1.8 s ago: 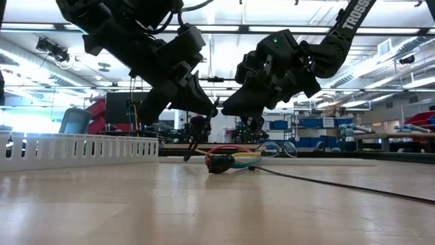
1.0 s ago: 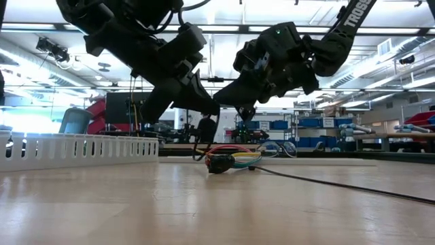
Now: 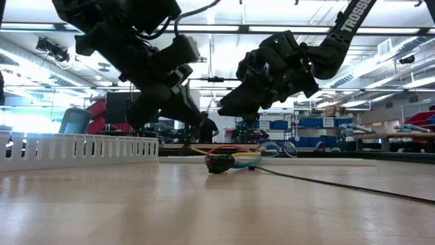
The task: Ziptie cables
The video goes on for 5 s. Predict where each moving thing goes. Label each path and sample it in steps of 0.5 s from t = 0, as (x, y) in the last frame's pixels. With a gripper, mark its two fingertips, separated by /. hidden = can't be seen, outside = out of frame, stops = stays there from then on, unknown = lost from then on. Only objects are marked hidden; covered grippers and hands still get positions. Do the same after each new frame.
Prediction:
black zip tie: (193, 136) (139, 156) (120, 161) (114, 166) stops
black zip tie: (342, 185) (342, 185) (342, 185) (342, 185) (342, 185) (342, 185) (324, 189) (253, 207) (253, 207) (253, 207) (258, 209)
robot's left gripper: (204, 126)/(204, 126) (153, 156)/(153, 156) (133, 156)/(131, 158) (189, 130)/(192, 132) (205, 116)/(209, 115) (192, 94)/(198, 89) (178, 81)/(183, 73) (178, 81)/(182, 72) (177, 82)/(182, 73) (177, 81)/(182, 72) (174, 80)/(178, 70)
robot's right gripper: (221, 101)/(219, 110) (241, 93)/(239, 107) (255, 100)/(253, 116) (306, 93)/(305, 102) (324, 80)/(324, 94) (281, 133)/(283, 138) (255, 173)/(262, 173) (252, 158)/(259, 162) (227, 134)/(235, 141) (231, 174)/(236, 178) (300, 171)/(300, 171)

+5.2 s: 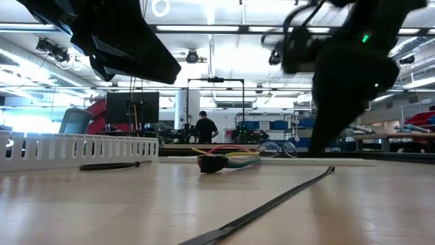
black zip tie: (262, 210) (262, 210) (262, 210) (262, 210) (221, 171) hidden (162, 83) (158, 103) (150, 117) (139, 128) (148, 122)
robot's left gripper: (175, 79)/(179, 69) (194, 79)/(201, 68) (299, 112)/(317, 101) (333, 141)/(354, 140) (332, 166)/(334, 166) (304, 63)/(304, 63) (251, 20)/(251, 20) (209, 46)/(209, 46) (205, 57)/(205, 57) (200, 75)/(200, 75) (209, 65)/(209, 65)
robot's right gripper: (313, 152)/(313, 151) (369, 103)/(370, 104) (424, 80)/(425, 80) (422, 79)/(422, 78) (414, 75)/(414, 75) (428, 94)/(429, 95) (415, 135)/(414, 137) (293, 108)/(293, 109) (245, 76)/(245, 78) (250, 81)/(249, 83) (231, 62)/(231, 63)

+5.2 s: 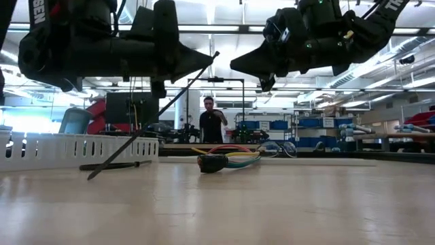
black zip tie: (154, 118) (164, 112) (172, 107) (177, 105) (179, 105) (205, 109) (208, 113) (204, 114) (201, 118) (195, 124) (194, 126)
robot's left gripper: (212, 60)/(212, 60) (213, 56)/(213, 56) (223, 44)/(223, 44) (225, 42)/(225, 42) (226, 46)/(226, 46) (228, 58)/(229, 56) (237, 60)/(239, 58) (241, 61)/(242, 61) (240, 65)/(240, 65) (228, 76)/(228, 76) (223, 86)/(223, 86)
robot's right gripper: (231, 63)/(231, 63) (231, 46)/(229, 52) (226, 32)/(224, 42) (226, 33)/(225, 38) (226, 34)/(226, 35) (227, 35)/(227, 36) (228, 45)/(228, 46) (228, 49)/(228, 49) (230, 52)/(228, 59) (241, 59)/(236, 67) (239, 72)/(236, 66)

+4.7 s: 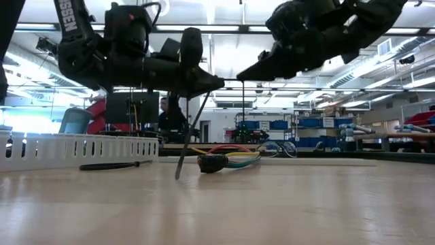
black zip tie: (194, 126) (194, 126) (194, 125) (197, 124) (202, 122) (203, 119) (204, 116) (207, 107) (214, 90) (221, 73) (223, 71)
robot's left gripper: (224, 84)/(224, 84) (227, 80)/(227, 80) (226, 86)/(226, 86) (226, 86)/(226, 86) (232, 76)/(232, 76) (233, 79)/(233, 79) (233, 79)/(233, 79) (234, 76)/(234, 76) (241, 64)/(241, 63) (238, 47)/(238, 47) (235, 47)/(235, 47)
robot's right gripper: (242, 74)/(238, 76) (228, 91)/(224, 82) (204, 135)/(198, 121) (197, 136)/(191, 121) (198, 141)/(193, 130) (205, 144)/(201, 137) (205, 147)/(200, 139) (201, 139)/(201, 138) (220, 78)/(220, 78) (232, 57)/(232, 57) (235, 59)/(235, 59)

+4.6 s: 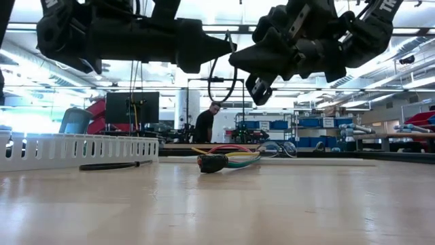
black zip tie: (222, 70) (223, 71) (224, 71) (223, 78) (230, 69) (228, 73) (230, 72) (230, 74) (230, 76) (232, 71) (235, 67)
robot's left gripper: (236, 47)/(236, 47) (235, 47)/(235, 47) (235, 48)/(235, 48) (243, 58)/(243, 58) (242, 52)/(242, 52) (248, 54)/(248, 54) (248, 47)/(248, 47) (250, 58)/(250, 58) (248, 60)/(248, 60) (253, 51)/(253, 51) (256, 48)/(256, 48)
robot's right gripper: (232, 56)/(232, 56) (236, 63)/(236, 63) (235, 64)/(235, 64) (233, 65)/(233, 65) (242, 58)/(242, 58) (239, 60)/(239, 60) (240, 61)/(240, 61) (240, 62)/(240, 62) (245, 58)/(245, 58) (241, 48)/(241, 48) (248, 53)/(248, 53)

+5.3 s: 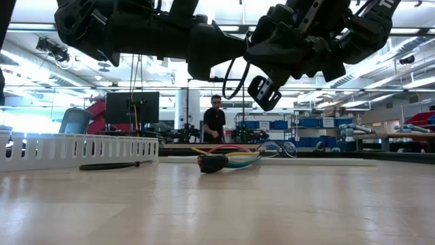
black zip tie: (236, 67) (235, 66) (235, 66) (234, 67) (234, 66) (234, 66) (234, 66) (233, 68) (231, 76) (229, 85) (228, 91)
robot's left gripper: (256, 47)/(256, 47) (255, 46)/(255, 46) (254, 48)/(254, 48) (255, 44)/(255, 44) (252, 53)/(252, 53) (252, 49)/(252, 49) (255, 45)/(255, 45) (254, 52)/(254, 52) (254, 58)/(254, 58) (250, 72)/(250, 72) (246, 77)/(247, 78)
robot's right gripper: (247, 53)/(247, 53) (246, 53)/(246, 53) (246, 52)/(246, 52) (246, 52)/(246, 52) (246, 53)/(246, 53) (248, 52)/(248, 52) (246, 53)/(246, 53) (245, 49)/(245, 49) (240, 58)/(240, 58) (240, 64)/(240, 64) (246, 69)/(246, 69)

